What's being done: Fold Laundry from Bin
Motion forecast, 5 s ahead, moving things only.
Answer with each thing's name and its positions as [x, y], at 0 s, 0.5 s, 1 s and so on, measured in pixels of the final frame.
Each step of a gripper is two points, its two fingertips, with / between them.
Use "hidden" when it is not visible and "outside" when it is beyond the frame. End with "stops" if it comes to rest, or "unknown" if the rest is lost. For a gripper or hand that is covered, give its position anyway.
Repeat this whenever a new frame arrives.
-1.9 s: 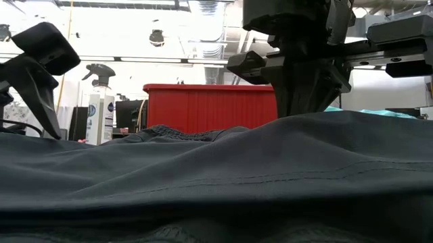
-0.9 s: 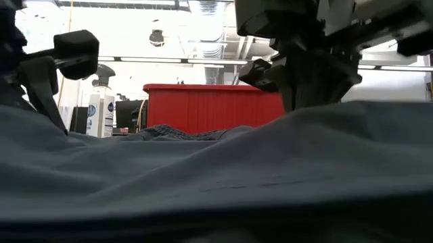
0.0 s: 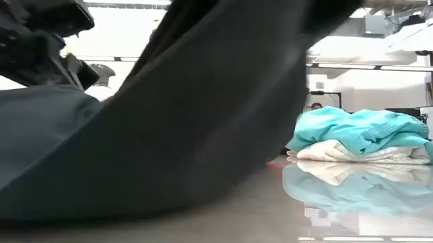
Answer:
dark grey shorts: [173, 123] [186, 119] [203, 112] [202, 126] [187, 132] [177, 135] [175, 136] [175, 136] [175, 136] [176, 138] [187, 135]
robot's left gripper: [85, 104]/[85, 104] [124, 92]/[124, 92] [157, 101]/[157, 101] [168, 113]/[168, 113] [147, 120]/[147, 120] [138, 126]/[138, 125] [142, 121]/[142, 121] [142, 124]/[142, 124] [141, 125]/[141, 125] [143, 126]/[143, 126] [148, 125]/[153, 120]
robot's right gripper: [279, 71]/[279, 72] [270, 97]/[270, 98] [257, 88]/[257, 89] [244, 103]/[244, 103] [231, 121]/[234, 125] [227, 107]/[232, 117] [199, 81]/[202, 78] [183, 111]/[187, 100] [190, 123]/[192, 112] [195, 132]/[195, 128] [211, 127]/[211, 127]

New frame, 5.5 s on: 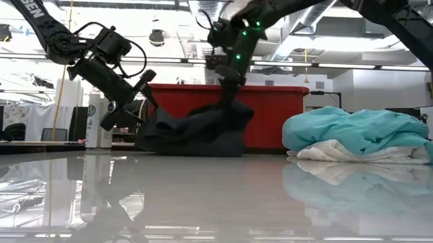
dark grey shorts: [198, 132] [196, 133] [195, 134] [190, 135] [185, 135] [185, 135] [185, 135] [185, 135] stops
robot's left gripper: [150, 125]/[160, 112] [136, 137]/[149, 127] [139, 133]/[151, 121] [134, 139]/[148, 129] [136, 138]/[149, 127] [137, 138]/[150, 128] [142, 137]/[154, 125] [137, 140]/[148, 128] [114, 128]/[126, 118] [111, 122]/[123, 112] [106, 124]/[119, 115]
robot's right gripper: [222, 108]/[222, 108] [225, 113]/[229, 115] [224, 108]/[230, 110] [226, 90]/[229, 97] [221, 91]/[217, 94] [227, 100]/[229, 100] [219, 90]/[220, 93] [187, 77]/[182, 79] [176, 95]/[172, 95] [158, 123]/[152, 112] [170, 149]/[167, 130]

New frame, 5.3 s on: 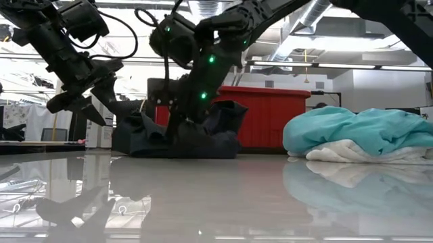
robot's left gripper: [105, 124]/[119, 115] [103, 125]/[117, 117] [102, 125]/[117, 117] [102, 125]/[117, 117] [102, 125]/[117, 117] [120, 114]/[134, 103] [156, 121]/[162, 116] [164, 143]/[164, 143] [168, 136]/[168, 136] [172, 92]/[172, 92] [182, 129]/[182, 129]
robot's right gripper: [171, 156]/[169, 137] [173, 145]/[172, 139] [173, 119]/[173, 119] [189, 104]/[189, 103] [194, 103]/[198, 100] [194, 61]/[196, 66] [213, 78]/[213, 78] [198, 115]/[198, 115] [217, 101]/[218, 100] [211, 94]/[211, 94] [203, 125]/[203, 125]

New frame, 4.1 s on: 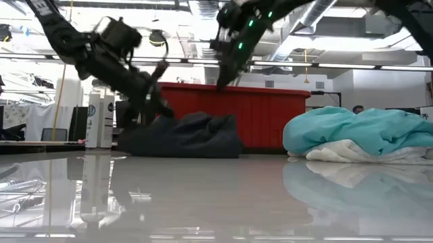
dark grey shorts: [181, 137] [181, 137] [181, 140] [183, 139] [185, 137] [185, 137] [185, 138] [190, 140] [204, 129] [245, 83] [295, 69]
robot's left gripper: [175, 117]/[175, 117] [174, 103]/[174, 103] [183, 132]/[183, 132] [163, 147]/[163, 147] [163, 100]/[163, 100] [150, 103]/[157, 96] [129, 133]/[147, 124] [162, 161]/[177, 147] [183, 145]/[184, 143] [225, 78]/[226, 77] [283, 65]/[283, 64]
robot's right gripper: [217, 89]/[217, 89] [206, 100]/[206, 100] [205, 137]/[205, 138] [226, 147]/[226, 148] [227, 105]/[228, 106] [250, 119]/[270, 127] [224, 146]/[246, 155] [225, 154]/[242, 160] [234, 146]/[236, 147] [274, 83]/[275, 84] [335, 66]/[337, 66]

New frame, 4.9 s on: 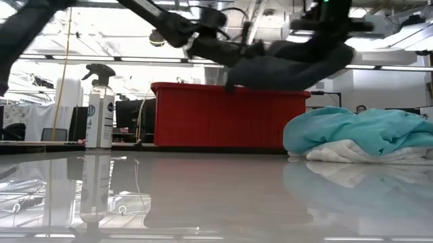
dark grey shorts: [291, 66] [309, 79] [328, 93] [346, 106] stops
robot's left gripper: [269, 67]/[269, 66] [308, 80]/[308, 79] [313, 86]/[315, 80] [297, 86]/[304, 73] [287, 58]/[288, 40] [247, 25]/[253, 14] [218, 51]/[226, 45] [210, 77]/[220, 74] [217, 105]/[227, 104] [212, 112]/[222, 111] [227, 88]/[235, 80]
robot's right gripper: [325, 67]/[326, 67] [375, 85]/[378, 85] [391, 99]/[404, 97] [389, 100]/[418, 96] [375, 77]/[401, 79] [341, 11]/[356, 22] outside [294, 36]/[307, 38] [288, 44]/[299, 47] [291, 47]/[301, 49] [271, 67]/[280, 71]

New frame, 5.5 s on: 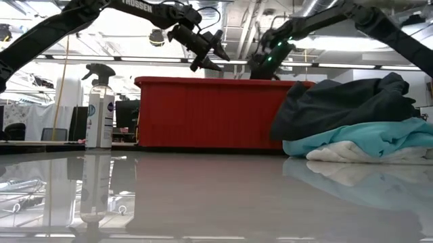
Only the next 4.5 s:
crumpled white cloth: hidden hidden hidden hidden hidden [252, 30] [233, 30] [184, 106] [213, 153] [223, 159]
robot's left gripper: [221, 70]/[229, 62] [218, 67]/[226, 58] [218, 67]/[226, 59] [219, 67]/[226, 59] [218, 61]/[226, 52] [216, 31]/[222, 19] outside outside outside outside
robot's right gripper: [246, 87]/[253, 90] [249, 121]/[258, 125] [262, 136]/[271, 139] [273, 153]/[276, 154] [267, 105]/[268, 105] [262, 32]/[262, 32] [243, 3]/[244, 4] [188, 81]/[188, 82] [315, 49]/[287, 76] [360, 2]/[330, 25]

